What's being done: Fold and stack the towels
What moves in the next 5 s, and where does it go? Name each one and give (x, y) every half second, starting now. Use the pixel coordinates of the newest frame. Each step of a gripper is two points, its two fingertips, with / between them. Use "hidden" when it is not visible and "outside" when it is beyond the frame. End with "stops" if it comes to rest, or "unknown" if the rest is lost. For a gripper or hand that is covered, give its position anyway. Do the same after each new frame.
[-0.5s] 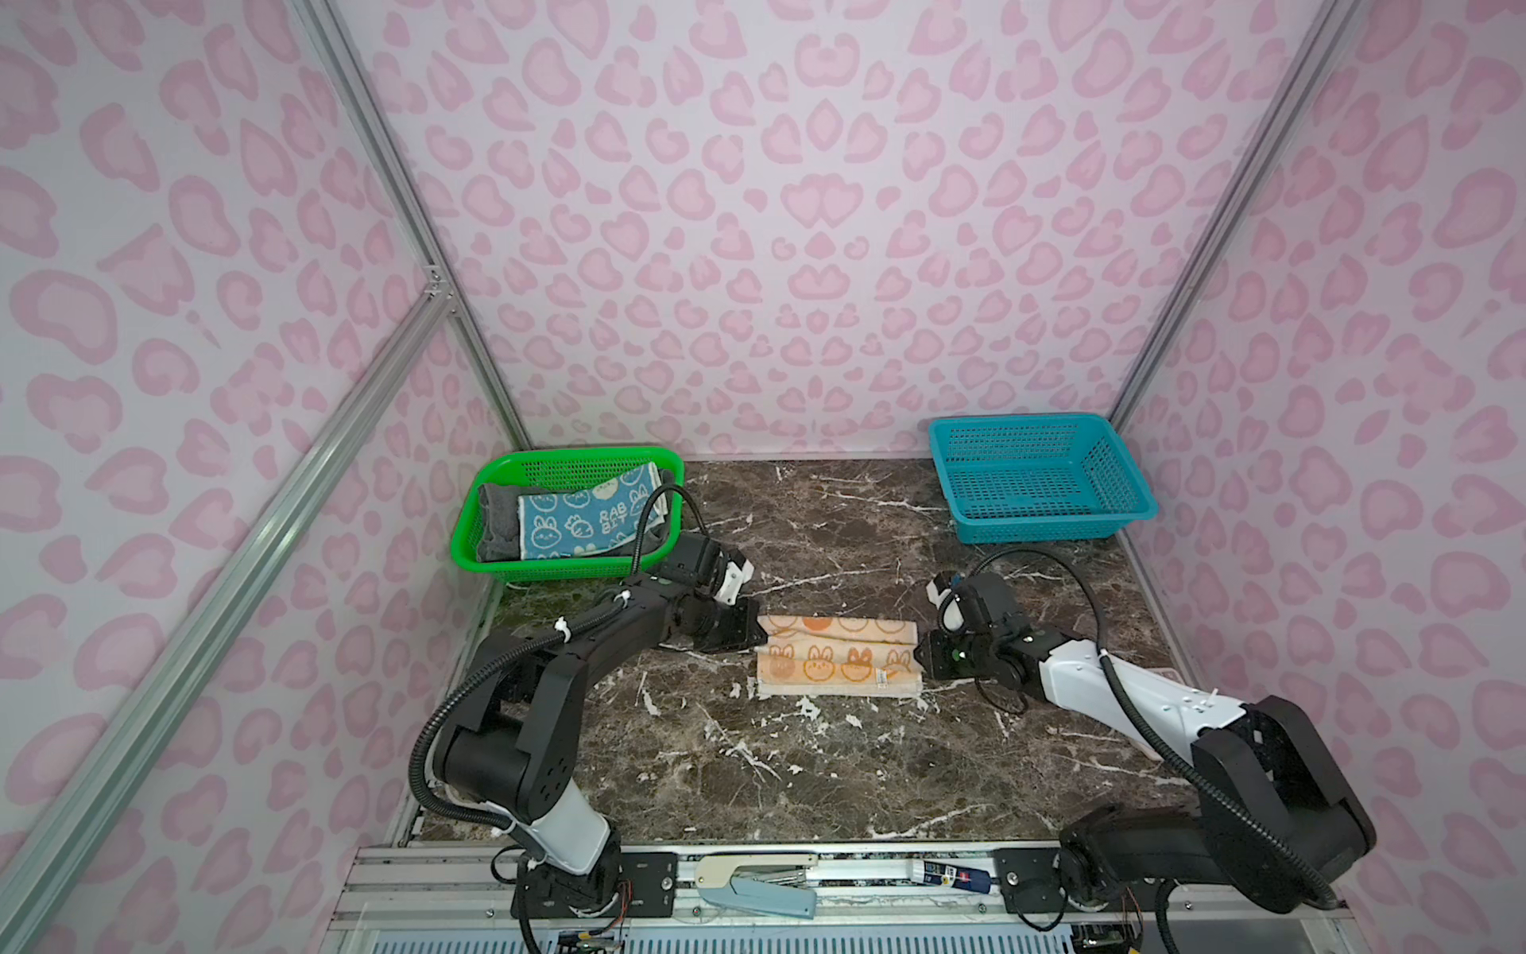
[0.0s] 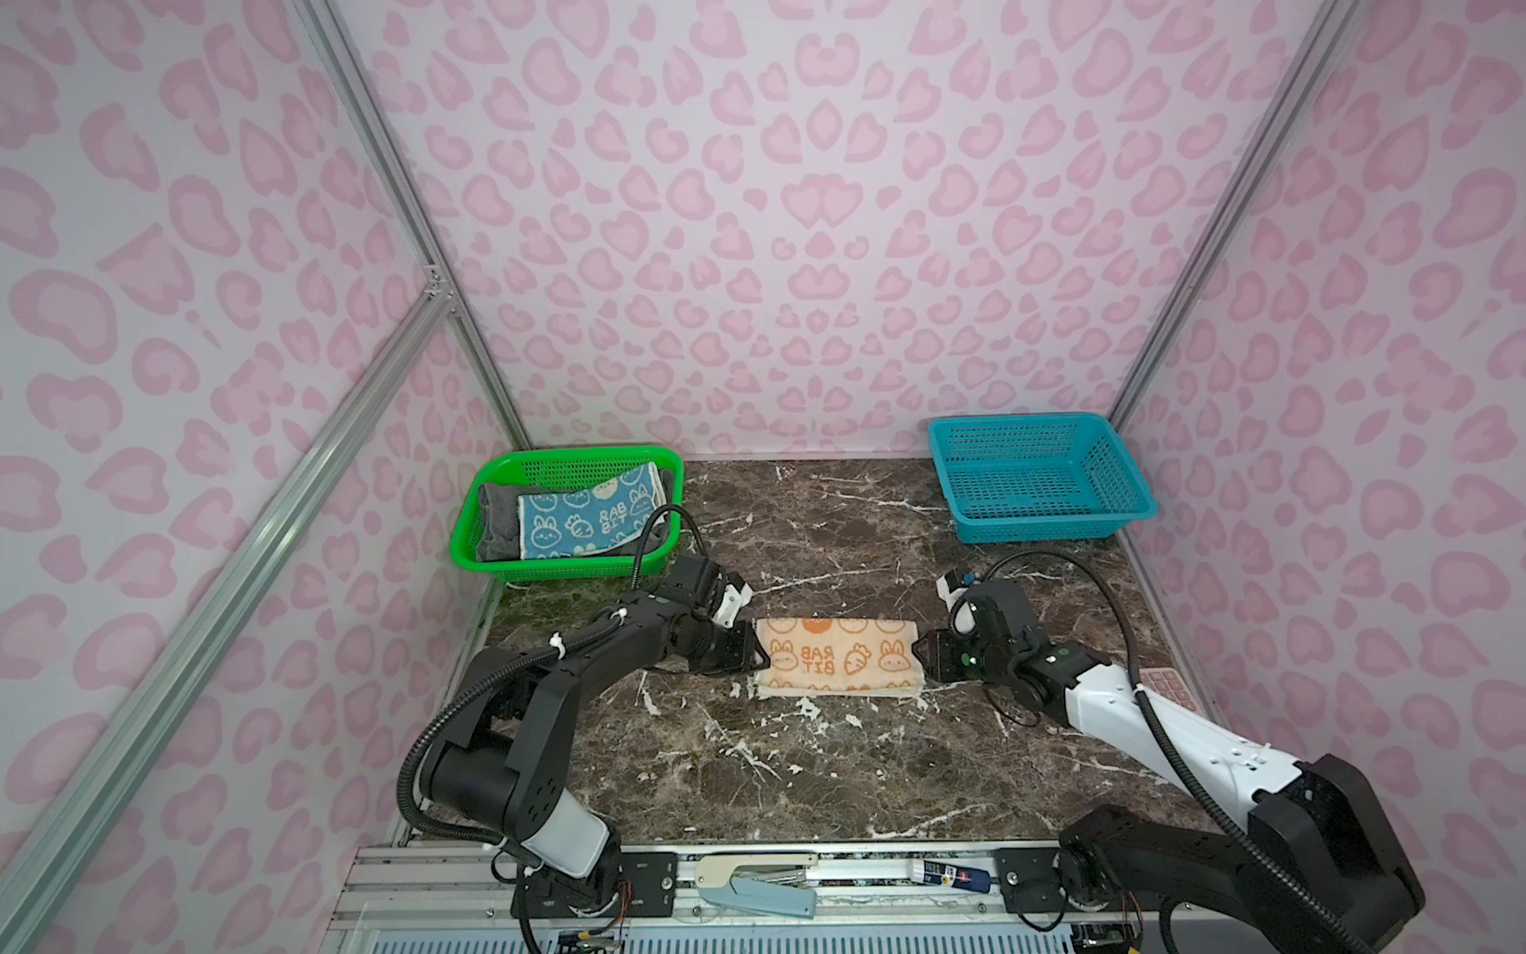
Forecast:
orange patterned towel: (839, 656) (839, 656) (839, 656) (839, 656) (839, 656) (837, 656) (837, 658) (839, 658) (805, 590) (728, 526) (663, 505)
robot's left gripper: (757, 662)/(768, 660) (763, 659)/(780, 656) (757, 675)/(772, 672) (714, 628)/(754, 617) (675, 645)/(717, 624) (707, 658)/(741, 632) (758, 666)/(786, 638) (786, 638)/(786, 638) (785, 561)/(786, 561) (709, 481)/(710, 481) (605, 469)/(607, 469)
robot's right gripper: (912, 650)/(935, 648) (893, 674)/(909, 672) (876, 664)/(897, 657) (812, 703)/(835, 661) (795, 692)/(808, 668) (801, 672)/(802, 670) (796, 665)/(797, 663) (799, 670)/(804, 663) (815, 642)/(863, 603) stops

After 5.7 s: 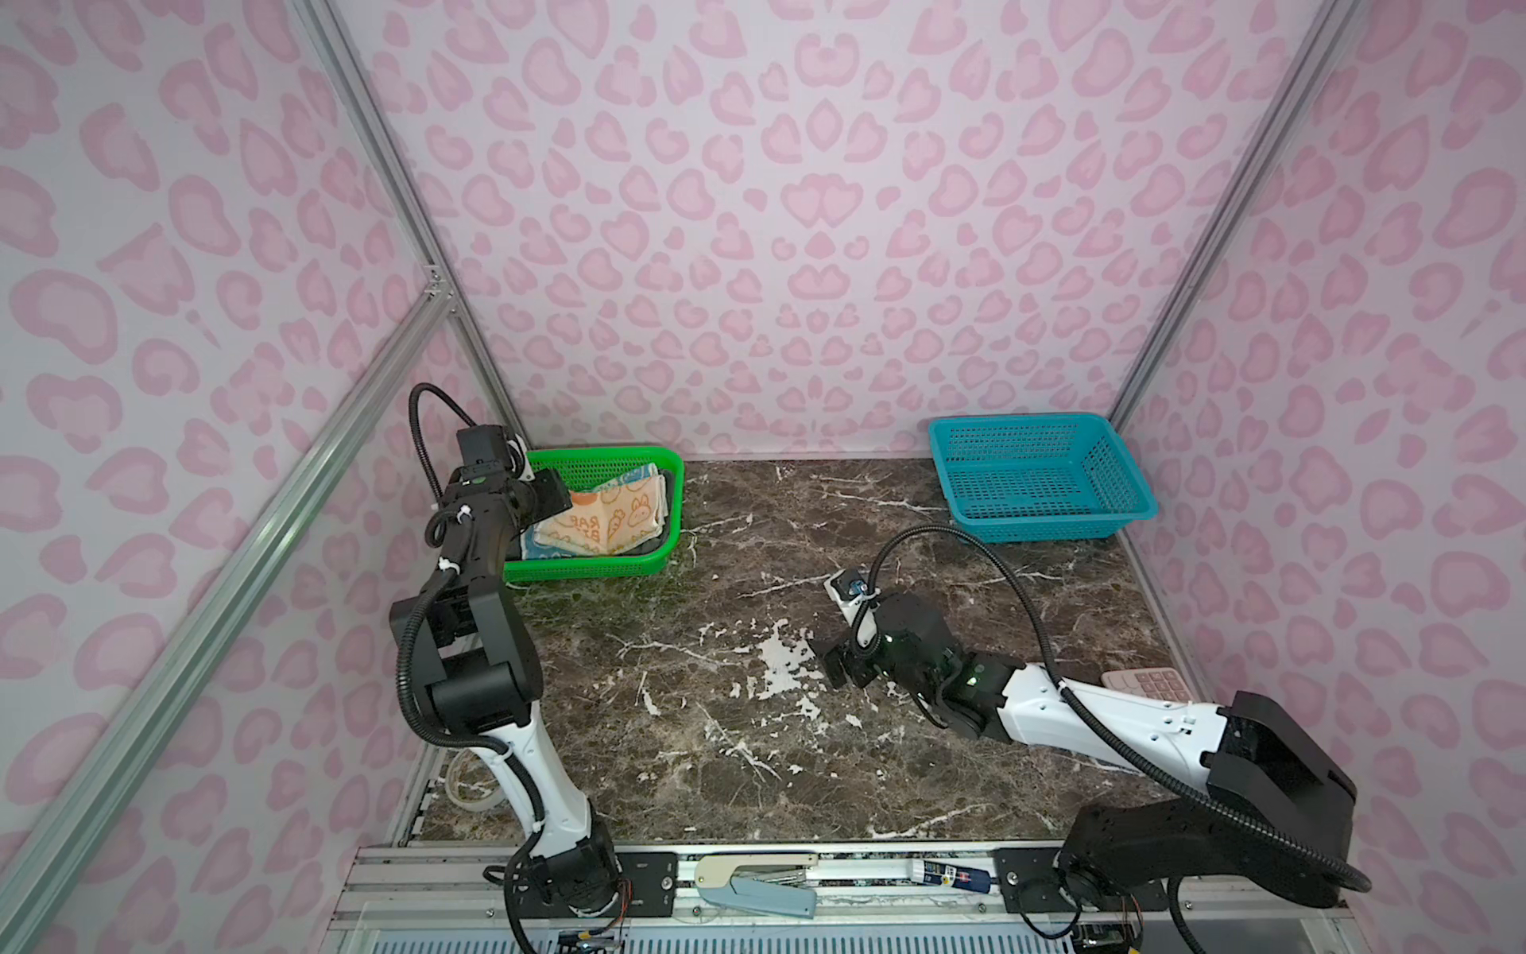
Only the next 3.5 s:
robot's left gripper: (537, 502)/(564, 491) (526, 497)/(564, 482) (551, 525)/(604, 511) (581, 591)/(638, 576) (581, 612)/(639, 601) (580, 602)/(636, 592) (578, 585)/(634, 576) (579, 586)/(636, 577)
robot's right gripper: (810, 641)/(858, 602) (807, 642)/(855, 603) (818, 623)/(869, 586) (928, 594)/(989, 583) (1024, 599)/(1092, 611) (1022, 592)/(1085, 602) (1009, 575)/(1070, 583) (1008, 578)/(1069, 585)

